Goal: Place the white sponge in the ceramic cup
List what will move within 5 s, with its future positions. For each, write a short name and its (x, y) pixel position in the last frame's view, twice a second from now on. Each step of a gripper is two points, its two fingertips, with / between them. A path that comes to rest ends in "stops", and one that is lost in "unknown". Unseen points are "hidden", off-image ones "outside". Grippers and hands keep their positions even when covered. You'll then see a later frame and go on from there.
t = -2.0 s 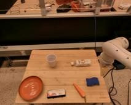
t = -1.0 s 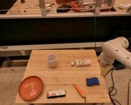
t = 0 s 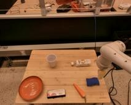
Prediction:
robot's right gripper: (98, 79)/(94, 64) (96, 82)/(92, 67) (94, 85)/(91, 70) (93, 87)/(89, 72) (91, 87)/(88, 73) (91, 87)/(88, 73) (90, 87)/(88, 73) (90, 87)/(88, 73) (89, 87)/(88, 73) stops

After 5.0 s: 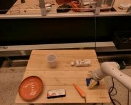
blue and white sponge: (93, 82) (93, 82) (93, 81) (92, 79) (90, 75) (87, 71) (83, 68) (78, 64) (73, 60) (69, 57) (65, 55)
robot's right gripper: (89, 87)/(88, 74) (89, 86)/(88, 73) (88, 85)/(88, 75) (88, 82)/(88, 76) (87, 77)/(87, 75) (83, 72)/(83, 71) (78, 68)/(78, 67) (73, 65)/(73, 63) (70, 62)/(69, 61) (65, 59)/(64, 58) (61, 57)/(60, 55)

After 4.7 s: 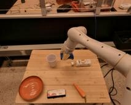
blue and white sponge: (67, 56) (63, 54) (59, 54) (57, 55) (56, 55) stops
robot's right gripper: (62, 58)/(62, 57) (58, 56)/(58, 54) (56, 56)/(55, 55) (53, 57)/(52, 56) (52, 57)/(51, 55) (51, 57)/(51, 56) stops

